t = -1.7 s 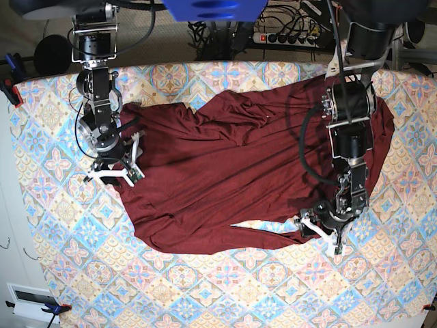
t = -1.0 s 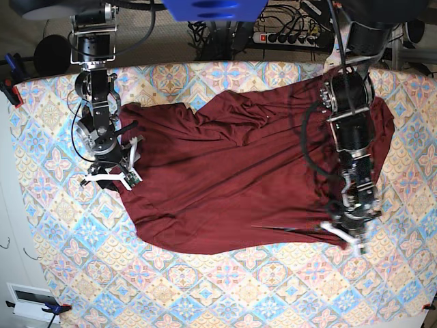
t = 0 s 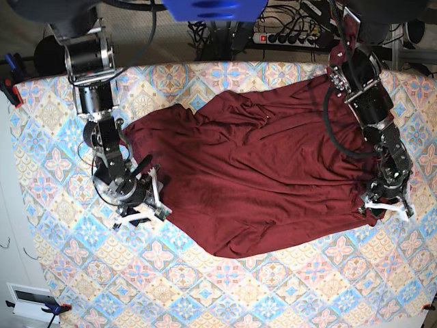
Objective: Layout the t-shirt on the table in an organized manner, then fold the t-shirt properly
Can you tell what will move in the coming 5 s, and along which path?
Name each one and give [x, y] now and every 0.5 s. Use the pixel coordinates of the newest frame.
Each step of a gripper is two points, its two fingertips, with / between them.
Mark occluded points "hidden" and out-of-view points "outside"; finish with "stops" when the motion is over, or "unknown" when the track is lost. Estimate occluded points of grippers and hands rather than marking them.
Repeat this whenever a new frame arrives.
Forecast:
dark red t-shirt: [264, 167] [264, 167] [264, 167] [264, 167] [264, 167] [264, 167] [264, 167] [250, 173] [235, 177] [230, 178] [229, 178]
robot's left gripper: [389, 197]/[374, 208] [401, 185]/[391, 199] [401, 192]/[393, 206] [415, 191]/[404, 205] [413, 184]/[401, 197] [402, 174]/[389, 187] [397, 171]/[384, 183] [396, 171]/[383, 183] [390, 171]/[377, 183] [380, 161]/[368, 172] [378, 147]/[365, 159]
robot's right gripper: [153, 204]/[143, 216] [169, 227]/[156, 237] [168, 221]/[156, 231] [179, 211]/[168, 223] [180, 211]/[169, 223] [174, 189]/[158, 204] [169, 193]/[160, 200] [128, 219]/[127, 219] [94, 236]/[89, 237] [97, 204]/[79, 212] [97, 174]/[82, 182]

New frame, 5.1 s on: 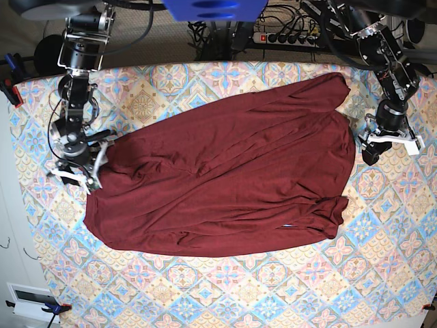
robot's left gripper: [377, 146]/[365, 158] [376, 143]/[364, 154] [374, 126]/[361, 137] [356, 126]/[342, 135] [351, 118]/[346, 121] [349, 118]/[345, 120] [343, 111]/[339, 114] [342, 113]/[339, 116] [341, 106]/[331, 111] [325, 116]/[315, 120] [328, 113]/[318, 118]
robot's right gripper: [90, 170]/[75, 177] [84, 174]/[67, 177] [86, 167]/[69, 170] [90, 165]/[73, 169] [90, 156]/[73, 160] [90, 152]/[73, 155] [95, 150]/[78, 154] [97, 149]/[80, 152] [102, 147]/[85, 150] [109, 144]/[92, 148] [108, 146]/[90, 150]

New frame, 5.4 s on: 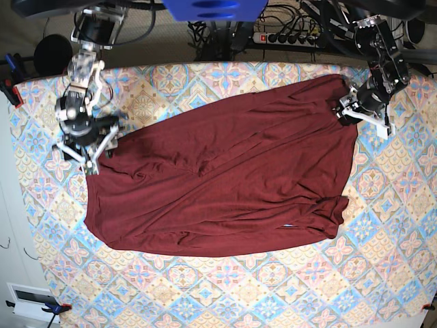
dark red t-shirt: [229, 178] [229, 178] [228, 177] [227, 176] [223, 172] [215, 165] [211, 162] stops
robot's left gripper: [350, 111]/[340, 116] [349, 111]/[339, 116] [349, 110]/[339, 116] [349, 111]/[339, 117] [357, 112]/[346, 117] [368, 112]/[358, 117] [368, 110]/[357, 115] [364, 108]/[354, 113] [353, 90]/[341, 94] [323, 81]/[312, 84] [319, 86]/[318, 86]
robot's right gripper: [107, 153]/[87, 157] [112, 161]/[93, 161] [104, 159]/[86, 157] [104, 157]/[96, 157] [95, 140]/[94, 140] [80, 127]/[79, 127] [72, 122]/[68, 122] [73, 116]/[58, 116] [78, 119]/[64, 119] stops

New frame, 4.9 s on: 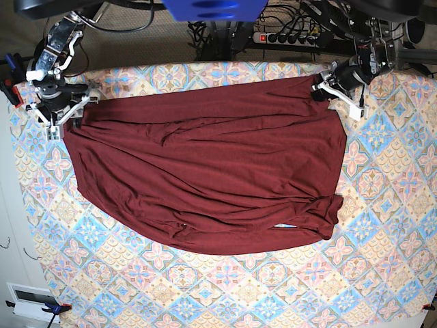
dark red t-shirt: [210, 162] [211, 167] [210, 172] [210, 173] [210, 173] [210, 173] [210, 173] [211, 173] [213, 173] [217, 167] [220, 163]
robot's left gripper: [314, 89]/[313, 89] [344, 119]/[343, 119] [342, 140]/[340, 141] [346, 127]/[332, 138] [347, 117]/[330, 130] [323, 134]/[322, 134] [326, 127]/[325, 128] [326, 127]/[325, 128] [326, 126]/[325, 126] [345, 107]/[344, 108] [372, 109]/[371, 110]
robot's right gripper: [78, 119]/[64, 120] [78, 120]/[63, 120] [78, 120]/[64, 121] [84, 120]/[69, 122] [85, 120]/[70, 121] [83, 119]/[69, 120] [88, 107]/[72, 107] [98, 129]/[82, 127] [91, 124]/[89, 124] [80, 109]/[78, 109] [79, 99]/[77, 99]

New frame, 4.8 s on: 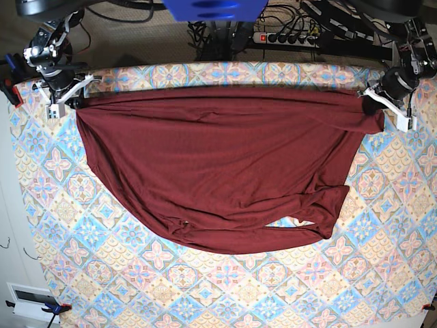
dark red t-shirt: [221, 161] [220, 167] [220, 172] stops
robot's left gripper: [367, 106]/[366, 106] [367, 118]/[367, 118] [365, 139]/[365, 139] [350, 147]/[350, 148] [355, 141]/[342, 147] [383, 143]/[374, 153] [377, 164]/[368, 173] [364, 206]/[350, 214] [347, 206]/[333, 214] [328, 210]/[324, 212] [346, 225]/[344, 226]
robot's right gripper: [81, 99]/[79, 99] [77, 99]/[75, 99] [73, 126]/[71, 126] [74, 126]/[72, 126] [77, 120]/[64, 119] [56, 122]/[42, 120] [80, 137]/[65, 138] [105, 174]/[89, 177] [105, 174]/[89, 178] [106, 174]/[91, 178] [110, 194]/[96, 200]

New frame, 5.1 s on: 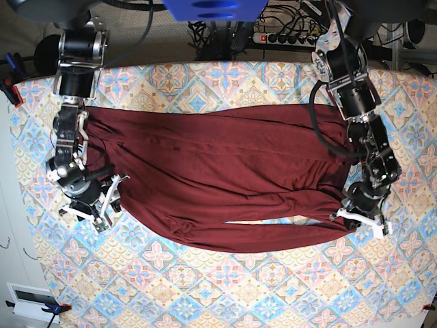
dark red t-shirt: [219, 174] [220, 172] [220, 172] [220, 176] [220, 167] [220, 154] stops
robot's left gripper: [348, 222]/[346, 222] [358, 216]/[356, 217] [358, 217]/[356, 217] [357, 219]/[355, 220] [362, 204]/[360, 204] [357, 176]/[355, 177] [354, 162]/[342, 166] [371, 170]/[359, 177] [360, 183]/[340, 192] [337, 177]/[316, 185] [328, 178]/[326, 178]
robot's right gripper: [114, 201]/[100, 207] [135, 196]/[123, 204] [131, 201]/[131, 202] [111, 225]/[111, 225] [104, 204]/[103, 204] [104, 178]/[103, 179] [100, 175]/[87, 183] [118, 170]/[106, 180] [129, 181]/[118, 192] [134, 180]/[123, 191] [132, 179]/[121, 189]

